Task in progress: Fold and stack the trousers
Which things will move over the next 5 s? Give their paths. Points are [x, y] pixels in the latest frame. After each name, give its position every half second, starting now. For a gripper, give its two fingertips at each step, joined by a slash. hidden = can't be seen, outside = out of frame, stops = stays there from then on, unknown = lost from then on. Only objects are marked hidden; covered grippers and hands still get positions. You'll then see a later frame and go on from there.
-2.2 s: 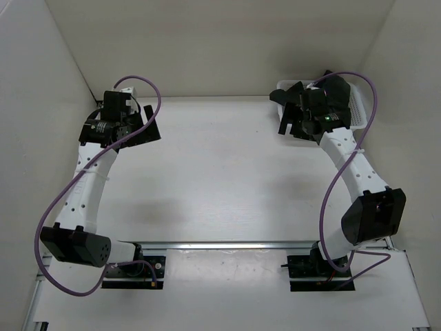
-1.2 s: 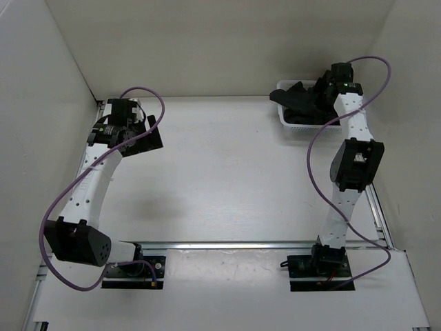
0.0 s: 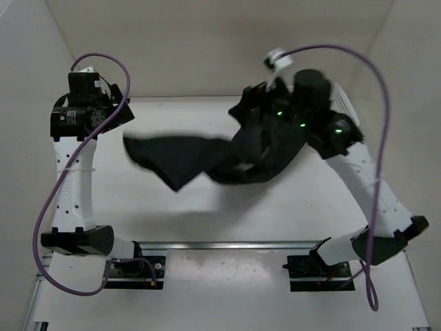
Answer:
black trousers: [231, 153] [224, 190] [224, 190] [242, 159] [259, 127] [238, 157] [224, 176] [224, 177] [224, 177] [224, 177] [228, 146]
robot's left gripper: [104, 128]/[129, 116] [145, 180]/[164, 170] [183, 215]/[203, 210] [191, 180]/[191, 180] [145, 96]/[145, 96] [155, 129]/[167, 123] [158, 157]/[158, 157] [152, 168]/[161, 164] [152, 193]/[173, 183] [178, 194]/[197, 186] [176, 167]/[177, 167]
robot's right gripper: [230, 109]/[252, 98] [280, 147]/[300, 151] [285, 149]/[300, 157] [299, 117]/[299, 117] [308, 97]/[308, 97] [303, 170]/[307, 171] [287, 153]/[287, 153] [282, 132]/[282, 132] [298, 135]/[320, 145] [297, 184]/[315, 200] [294, 190]/[294, 190]

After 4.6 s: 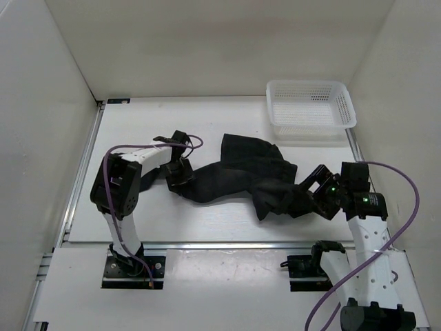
black trousers: [224, 177] [229, 140] [226, 121] [236, 138] [257, 159] [276, 177] [275, 177] [239, 165] [232, 176] [234, 182] [234, 182]
robot's left gripper: [181, 194]/[193, 189] [171, 147]/[172, 147] [114, 72]/[115, 71] [151, 119]/[167, 108] [185, 168]/[205, 163] [197, 173]/[216, 169] [208, 169]/[208, 169] [130, 118]/[130, 118] [109, 153]/[128, 138] [140, 198]/[154, 186] [149, 205]/[166, 191]
robot's right gripper: [294, 189]/[310, 206] [298, 172]/[298, 172] [311, 92]/[311, 92] [313, 174]/[313, 174] [317, 166]/[317, 166] [316, 163]/[316, 163] [315, 163]/[315, 163] [314, 157]/[314, 157] [318, 157]/[318, 157] stops

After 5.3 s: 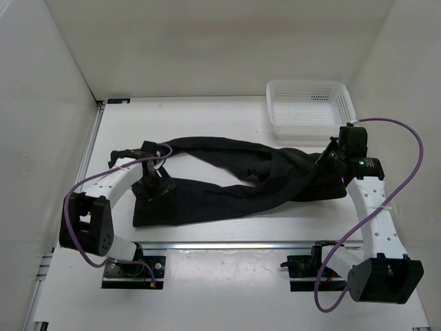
black trousers: [234, 182] [234, 182] [228, 180] [221, 179] [221, 179] [221, 179] [220, 176] [215, 172] [212, 172] [214, 171] [230, 160]
robot's left gripper: [156, 210]/[174, 198] [171, 192]/[171, 192] [154, 185]/[154, 185] [119, 158]/[130, 148] [138, 208]/[152, 195] [146, 217]/[160, 205] [148, 202]/[148, 202] [121, 135]/[121, 135] [123, 140]/[123, 140] [120, 135]/[120, 135] [107, 112]/[107, 112]
robot's right gripper: [318, 162]/[318, 162] [318, 163]/[318, 163] [306, 175]/[317, 182] [293, 185]/[308, 196] [291, 178]/[307, 189] [293, 174]/[309, 184] [299, 174]/[313, 181] [290, 189]/[300, 201] [286, 185]/[292, 206] [295, 184]/[295, 184] [331, 119]/[331, 119]

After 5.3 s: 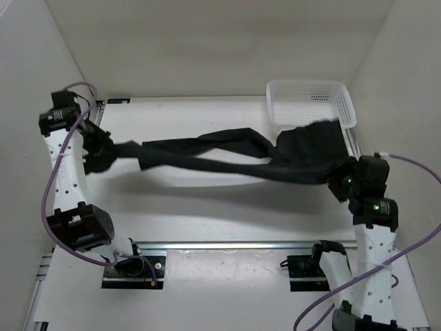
black trousers: [238, 154] [236, 187] [234, 188] [234, 188] [234, 188] [232, 187] [229, 191] [226, 194] [224, 192] [218, 188] [214, 187]
robot's left gripper: [113, 149]/[114, 148] [113, 155]/[113, 155] [137, 161]/[150, 153] [138, 152]/[155, 143] [151, 154]/[154, 152] [129, 129]/[129, 129] [98, 145]/[111, 131] [110, 161]/[123, 151] [128, 163]/[129, 163] [106, 113]/[113, 105] [112, 151]/[112, 151]
robot's right gripper: [322, 172]/[330, 183] [340, 164]/[340, 164] [287, 178]/[288, 178] [289, 167]/[301, 176] [300, 167]/[311, 180] [297, 171]/[307, 183] [301, 179]/[309, 191] [303, 176]/[313, 187] [303, 174]/[313, 186] [310, 170]/[320, 182] [311, 169]/[321, 181]

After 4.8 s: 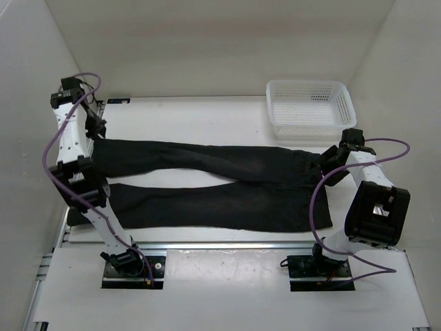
robot's left gripper: [102, 139]/[105, 137] [113, 163]/[126, 153] [127, 174]/[127, 174] [118, 159]/[119, 158] [120, 154]/[122, 153] [129, 169]/[129, 169] [132, 172]/[135, 170] [140, 159]/[145, 157] [139, 160]/[144, 158] [127, 155]/[131, 152] [132, 156]/[132, 156]
robot's right gripper: [311, 169]/[321, 181] [309, 168]/[319, 180] [284, 158]/[297, 167] [293, 173]/[305, 184] [277, 156]/[284, 160] [283, 173]/[283, 173] [314, 174]/[314, 174] [303, 155]/[316, 167] [309, 167]/[309, 167] [329, 168]/[329, 168] [331, 161]/[331, 161]

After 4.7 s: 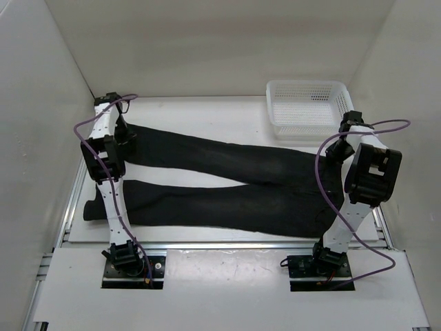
robot's left gripper: [130, 153]/[134, 151] [128, 156]/[129, 155] [112, 155]/[112, 155] [112, 167]/[118, 162] [116, 161]/[117, 160] [108, 157]/[109, 157] [95, 162]/[108, 152] [125, 159]/[128, 157] [125, 152]/[131, 148] [106, 176]/[108, 174] [112, 189]/[113, 188]
robot's right gripper: [330, 164]/[330, 164] [331, 159]/[331, 159] [332, 158]/[333, 158] [332, 158]/[332, 158] [331, 158]/[332, 158] [329, 157]/[330, 158] [328, 154]/[336, 162] [311, 162]/[311, 162] [303, 160]/[305, 161] [290, 146]/[303, 154] [285, 158]/[300, 165]

